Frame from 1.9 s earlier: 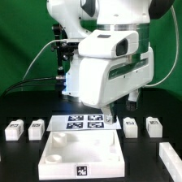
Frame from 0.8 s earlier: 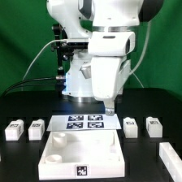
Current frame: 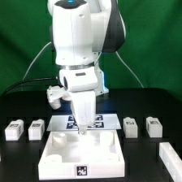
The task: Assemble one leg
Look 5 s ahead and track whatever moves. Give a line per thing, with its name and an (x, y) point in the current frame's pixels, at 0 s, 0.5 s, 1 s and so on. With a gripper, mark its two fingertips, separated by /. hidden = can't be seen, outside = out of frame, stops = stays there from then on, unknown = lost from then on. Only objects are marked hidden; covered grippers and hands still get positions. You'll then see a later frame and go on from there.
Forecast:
white square tabletop: (82, 154) (82, 154) (82, 154) (84, 154) (84, 154) (101, 159) (125, 166) (130, 167) stops
gripper: (82, 134)/(77, 123) (88, 144)/(86, 131) (86, 143)/(85, 133) (85, 139)/(85, 137) (85, 139)/(85, 138) (95, 141)/(95, 140) (125, 150)/(125, 148) (125, 150)/(124, 149) (126, 157)/(122, 144) (126, 158)/(122, 143) (126, 145)/(124, 131)

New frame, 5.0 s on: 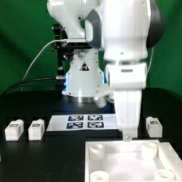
white table leg with tags: (154, 127) (154, 127) (154, 127) (154, 127) (154, 127) (154, 127) (154, 127) (154, 127) (155, 127) (156, 127) (154, 122)
gripper: (126, 145)/(124, 131) (142, 121)/(154, 112) (143, 119)/(167, 113) (146, 115)/(173, 112) (147, 115)/(174, 113) (143, 116)/(169, 113) (148, 119)/(173, 117) (145, 126)/(169, 125) (148, 127)/(164, 126) (151, 127)/(162, 126) (151, 127)/(161, 126)

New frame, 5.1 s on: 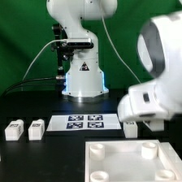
white table leg with tags: (154, 121) (146, 89) (146, 94) (144, 105) (142, 115) (155, 126) (165, 141) (166, 152) (165, 152) (164, 153) (160, 152)
gripper: (150, 124)/(161, 123) (140, 89)/(153, 87) (140, 87)/(153, 86) (137, 95)/(153, 93) (133, 109)/(148, 107) (144, 117)/(161, 114) (156, 134)/(173, 131) (155, 145)/(171, 142) (154, 145)/(170, 143) (154, 145)/(171, 143) (145, 147)/(180, 142)

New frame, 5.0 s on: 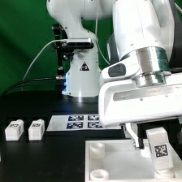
white table leg with tags: (160, 152) (160, 152) (160, 152) (160, 152) (160, 152) (158, 152) (157, 152) (160, 153) (167, 154) (168, 154) (169, 154)
gripper: (145, 147)/(180, 142) (144, 147)/(180, 142) (144, 140)/(180, 135) (145, 136)/(180, 129) (139, 140)/(176, 133) (136, 148)/(173, 141) (146, 146)/(163, 144) (152, 145)/(168, 149) (165, 143)/(171, 151) (163, 141)/(175, 154) (155, 140)/outside

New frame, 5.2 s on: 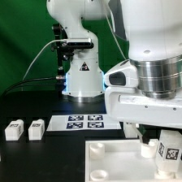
white table leg with tags: (169, 154) (166, 154) (163, 154) (163, 154) (168, 155) (169, 155) (167, 155) (165, 155) (167, 157) stops
gripper: (151, 142)/outside (145, 146)/outside (158, 144)/(174, 148) (165, 145)/(171, 153) (162, 142)/(178, 157) (148, 147)/outside (145, 150)/outside (156, 148)/(173, 149) (164, 148)/(172, 155) (165, 146)/(172, 156) (152, 146)/outside

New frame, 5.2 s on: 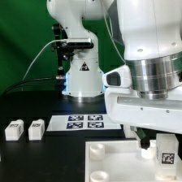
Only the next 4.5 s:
white table leg with tags: (167, 157) (167, 157) (163, 157) (165, 157) (167, 158) (167, 158) (167, 158) (163, 158) (164, 159) (166, 159)
gripper: (149, 147)/outside (146, 150)/(180, 151) (155, 149)/(171, 153) (160, 148)/(163, 156) (159, 147)/(168, 159) (148, 149)/(180, 158) (143, 152)/outside (155, 151)/(172, 154) (160, 150)/(166, 158) (164, 149)/(166, 159)

